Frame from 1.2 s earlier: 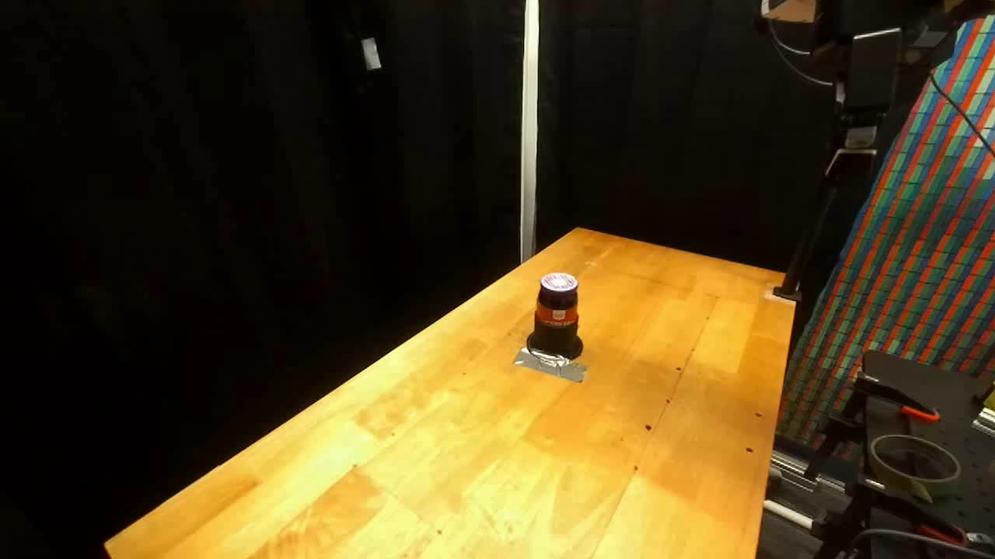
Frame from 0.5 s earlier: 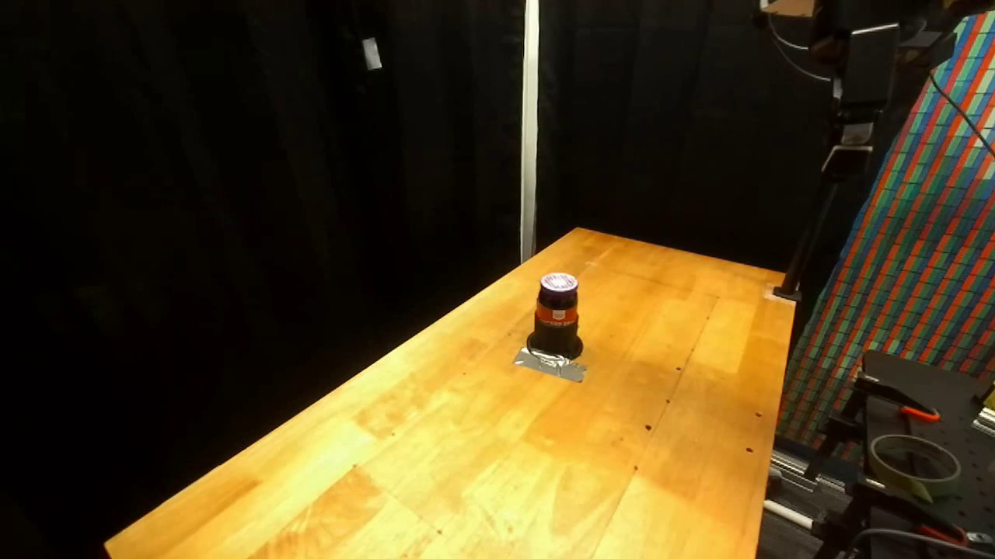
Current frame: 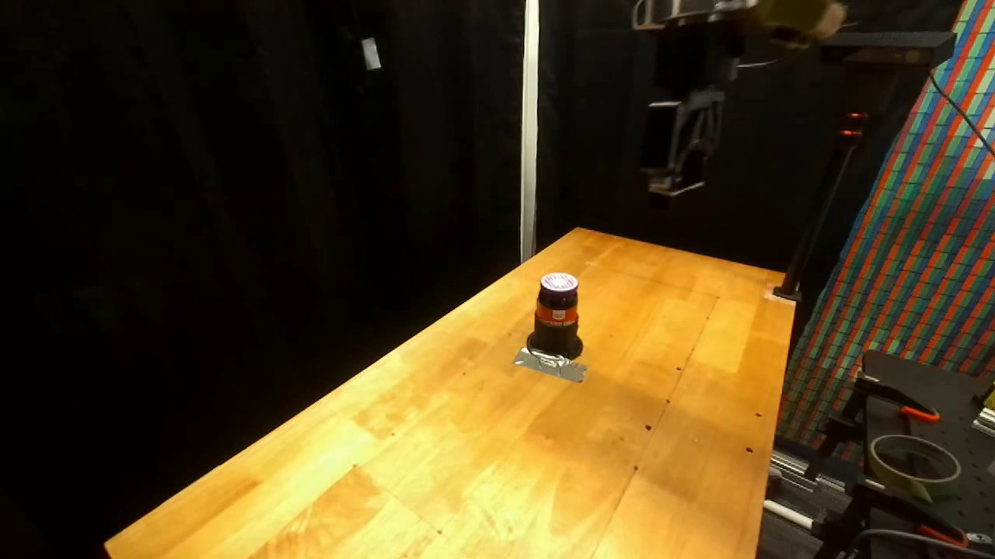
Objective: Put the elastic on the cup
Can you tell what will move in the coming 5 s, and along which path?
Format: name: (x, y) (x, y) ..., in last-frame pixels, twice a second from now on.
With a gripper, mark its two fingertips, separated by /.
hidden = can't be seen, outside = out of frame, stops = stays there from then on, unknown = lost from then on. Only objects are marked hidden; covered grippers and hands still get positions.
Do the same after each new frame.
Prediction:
thin elastic band: (678, 189) (572, 233) (547, 254) (547, 266) (550, 276) (550, 284) (560, 284) (568, 292) (571, 302) (568, 303) (563, 301)
gripper: (689, 188)/(661, 207) (588, 229)/(554, 249) (563, 252)/(530, 272) (563, 263)/(532, 284) (567, 272)/(537, 292) (565, 279)/(535, 299) (574, 283)/(543, 301) (591, 293)/(560, 310) (598, 306)/(566, 321) (599, 315)/(582, 323) (588, 311)/(587, 311)

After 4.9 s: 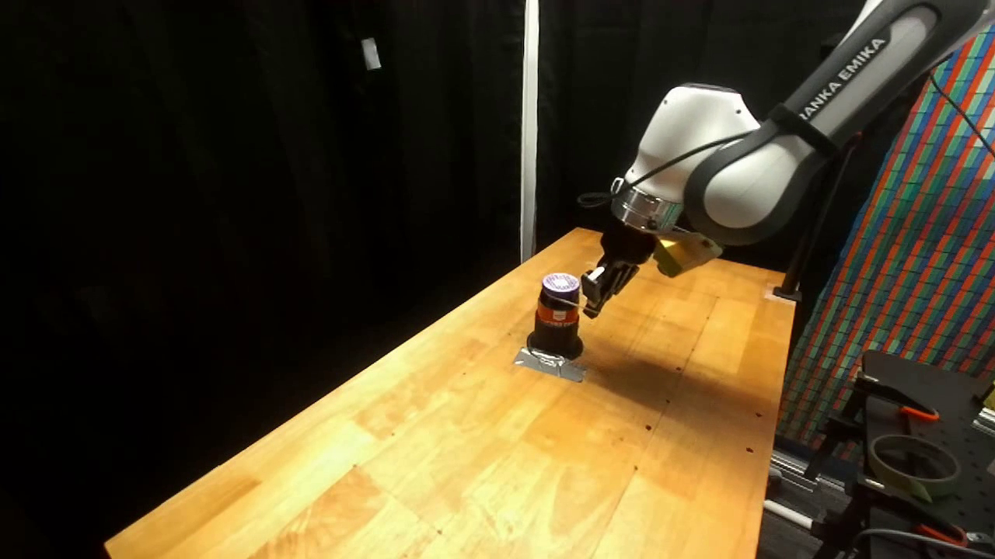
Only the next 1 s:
gripper: (590, 315)/(588, 316) (589, 284)/(587, 285) (584, 276)/(581, 277)

